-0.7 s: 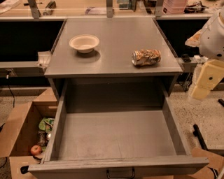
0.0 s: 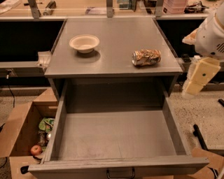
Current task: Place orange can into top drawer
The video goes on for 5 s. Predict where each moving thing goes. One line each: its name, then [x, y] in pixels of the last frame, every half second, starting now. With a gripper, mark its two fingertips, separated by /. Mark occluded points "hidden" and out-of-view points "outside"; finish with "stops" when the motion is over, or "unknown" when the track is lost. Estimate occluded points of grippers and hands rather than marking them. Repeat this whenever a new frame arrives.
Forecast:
orange can: [146, 57] [146, 57] [146, 57] [146, 57] [146, 57] [144, 58] [143, 57] [142, 58] [140, 64] [141, 71] [140, 83]
robot gripper with yellow fingers: [187, 96]/[183, 41] [172, 81]/[171, 35] [158, 72]/[160, 35] [147, 69]/[152, 38] [142, 68]/[149, 39] [139, 68]/[144, 49] [140, 67]/[142, 52] [139, 69]/[141, 53] [137, 76]/[140, 58] [137, 82]/[141, 65] [136, 94]/[140, 78]

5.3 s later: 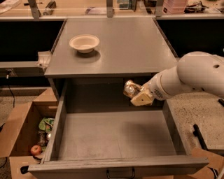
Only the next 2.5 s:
orange can: [138, 93] [136, 98] [132, 108] [127, 116] stops
robot gripper with yellow fingers: [133, 103]/[138, 88] [131, 108]/[136, 94] [127, 116]/[132, 103] [123, 123]/[128, 112] stops

